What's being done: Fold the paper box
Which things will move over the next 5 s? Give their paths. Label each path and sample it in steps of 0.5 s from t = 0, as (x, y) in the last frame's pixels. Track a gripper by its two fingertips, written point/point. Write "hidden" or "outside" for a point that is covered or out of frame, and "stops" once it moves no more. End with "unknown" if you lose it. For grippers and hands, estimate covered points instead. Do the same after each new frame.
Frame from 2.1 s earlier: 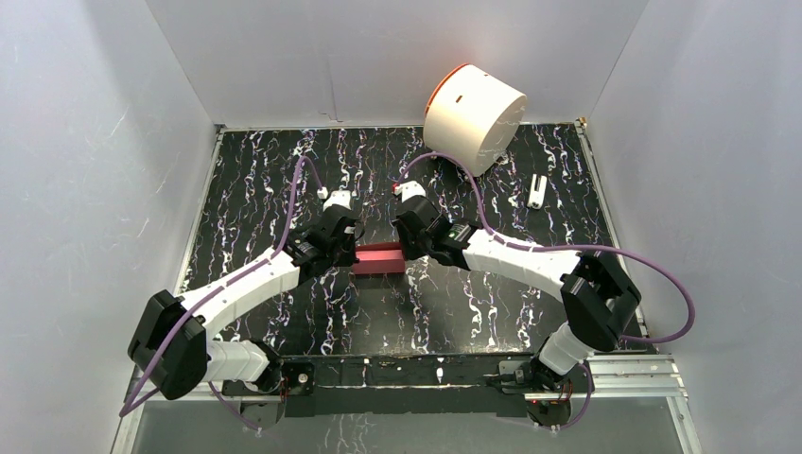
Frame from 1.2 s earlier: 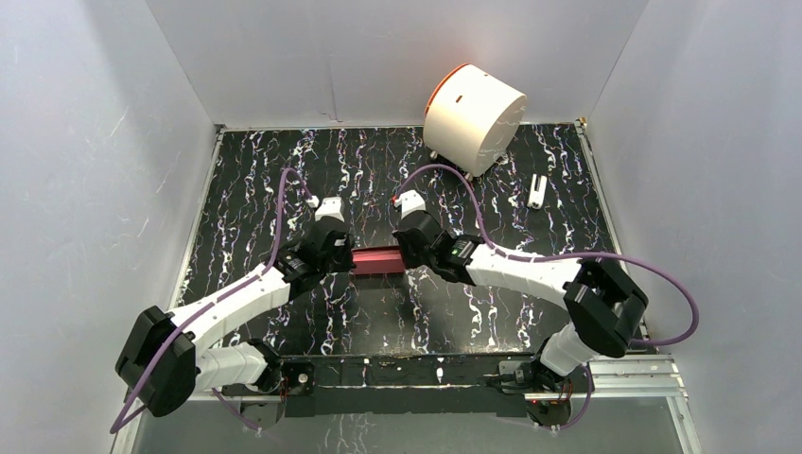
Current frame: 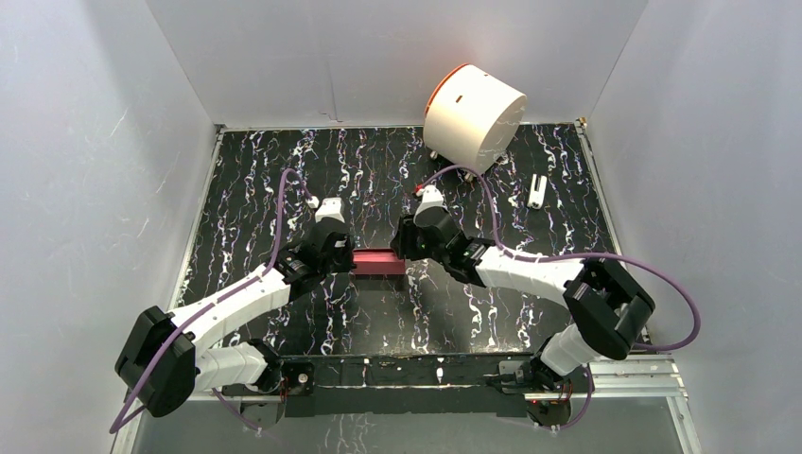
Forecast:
robot's left gripper: (351, 256)/(353, 256) (348, 261)/(353, 260) (337, 278)/(358, 264) (339, 270)/(352, 247) (346, 259)/(351, 244) (344, 254)/(345, 251) (342, 258)/(345, 253) (338, 269)/(347, 258) (348, 278)/(354, 269) stops
robot's right gripper: (392, 245)/(405, 243) (392, 247)/(403, 245) (391, 249)/(401, 247) (390, 248)/(400, 245) (388, 248)/(398, 245) (387, 248)/(397, 246) (386, 248)/(396, 246) (386, 250)/(395, 247) (385, 250)/(393, 247) (378, 254)/(394, 246) (398, 256)/(417, 252)

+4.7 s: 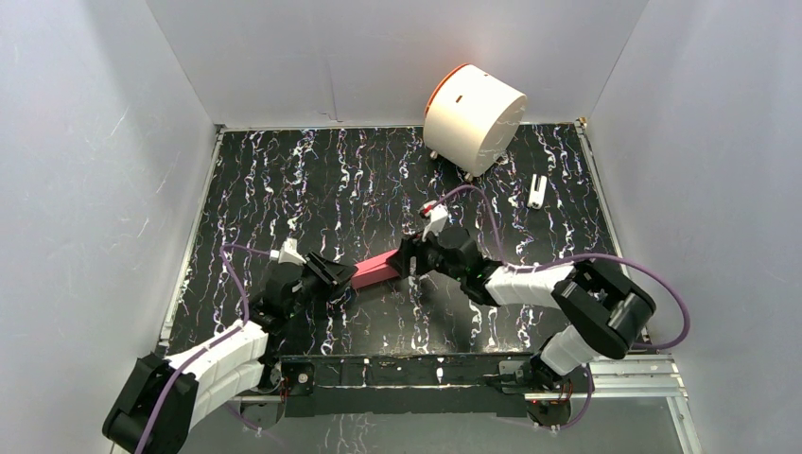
robot's left gripper: (350, 277)/(355, 269) (349, 276)/(355, 269) (349, 276)/(355, 269) (350, 276)/(356, 270) (351, 276)/(356, 270) (351, 275)/(356, 270) (351, 276)/(355, 271) (343, 275)/(353, 266) (339, 254)/(360, 251) (368, 252)/(389, 267) (381, 268)/(388, 278)
robot's right gripper: (388, 258)/(408, 249) (398, 252)/(414, 253) (396, 252)/(407, 258) (403, 261)/(407, 264) (402, 260)/(405, 262) (400, 255)/(406, 259) (403, 260)/(406, 261) (401, 254)/(403, 253) (398, 251)/(406, 249) (412, 233)/(432, 225) (445, 228)/(472, 214)

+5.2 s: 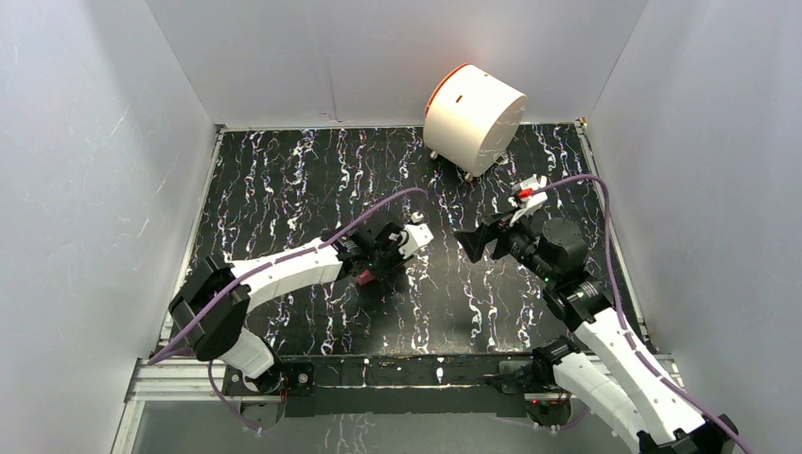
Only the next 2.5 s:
pink paper box: (380, 268) (387, 250) stops
robot's left gripper: (384, 259)/(389, 267) (392, 239)/(393, 248) (393, 240)/(393, 271) (350, 203)/(379, 229) (253, 216)/(294, 209) (223, 234)/(261, 223)
robot's right gripper: (456, 230)/(485, 217) (477, 232)/(510, 219) (484, 233)/(519, 222) (497, 227)/(536, 219) (517, 226)/(558, 221) (523, 224)/(565, 222)

